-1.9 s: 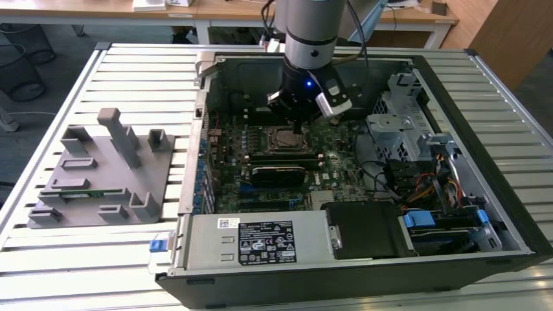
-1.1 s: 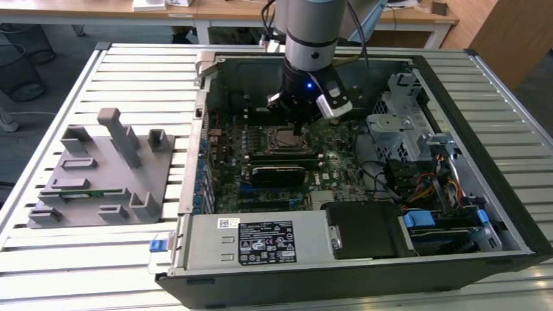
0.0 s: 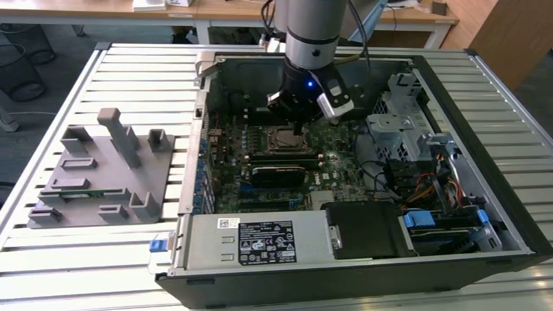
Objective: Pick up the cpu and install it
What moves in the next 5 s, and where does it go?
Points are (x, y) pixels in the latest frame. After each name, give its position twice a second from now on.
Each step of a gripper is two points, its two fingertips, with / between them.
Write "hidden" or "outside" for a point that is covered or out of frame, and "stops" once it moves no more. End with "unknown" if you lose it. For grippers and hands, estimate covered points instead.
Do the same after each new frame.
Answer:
gripper: (296, 140)/(296, 140) (296, 142)/(296, 142) (297, 146)/(297, 146) (297, 148)/(297, 148) (298, 148)/(297, 148) (297, 149)/(296, 149) (297, 152)/(297, 152) (294, 153)/(294, 153) stops

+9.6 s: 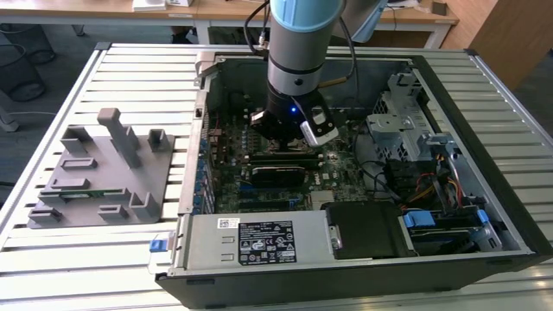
gripper: (282, 156)/(282, 156) (282, 156)/(282, 156) (282, 157)/(282, 157) (282, 157)/(282, 157) (282, 158)/(282, 158) (281, 159)/(281, 159) (280, 160)/(279, 160) (276, 160)/(276, 160) (274, 161)/(274, 161) (272, 162)/(272, 162) (270, 163)/(270, 163)

